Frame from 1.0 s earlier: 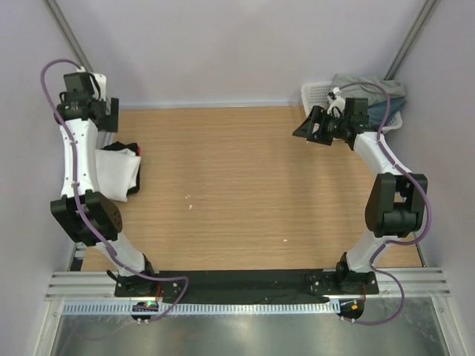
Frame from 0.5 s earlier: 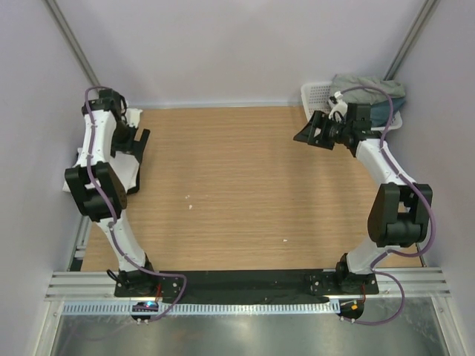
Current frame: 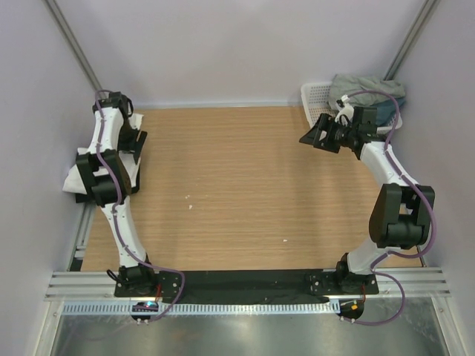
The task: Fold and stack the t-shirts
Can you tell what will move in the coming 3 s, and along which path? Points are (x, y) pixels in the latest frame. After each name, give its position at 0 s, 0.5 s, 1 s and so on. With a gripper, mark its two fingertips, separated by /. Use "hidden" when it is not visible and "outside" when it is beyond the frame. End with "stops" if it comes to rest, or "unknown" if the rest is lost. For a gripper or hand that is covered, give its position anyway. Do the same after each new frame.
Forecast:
robot's left gripper: (119, 160)/(137, 163) (124, 159)/(135, 161) (130, 160)/(130, 160) (127, 146)/(128, 146) (118, 146)/(142, 151) (152, 144)/(175, 150) (195, 132)/(218, 142)
robot's right gripper: (300, 141)/(313, 145) (301, 140)/(314, 145) (304, 142)/(317, 148) (306, 143)/(319, 148) (307, 144)/(320, 150) (308, 142)/(322, 148) (331, 130)/(355, 137)

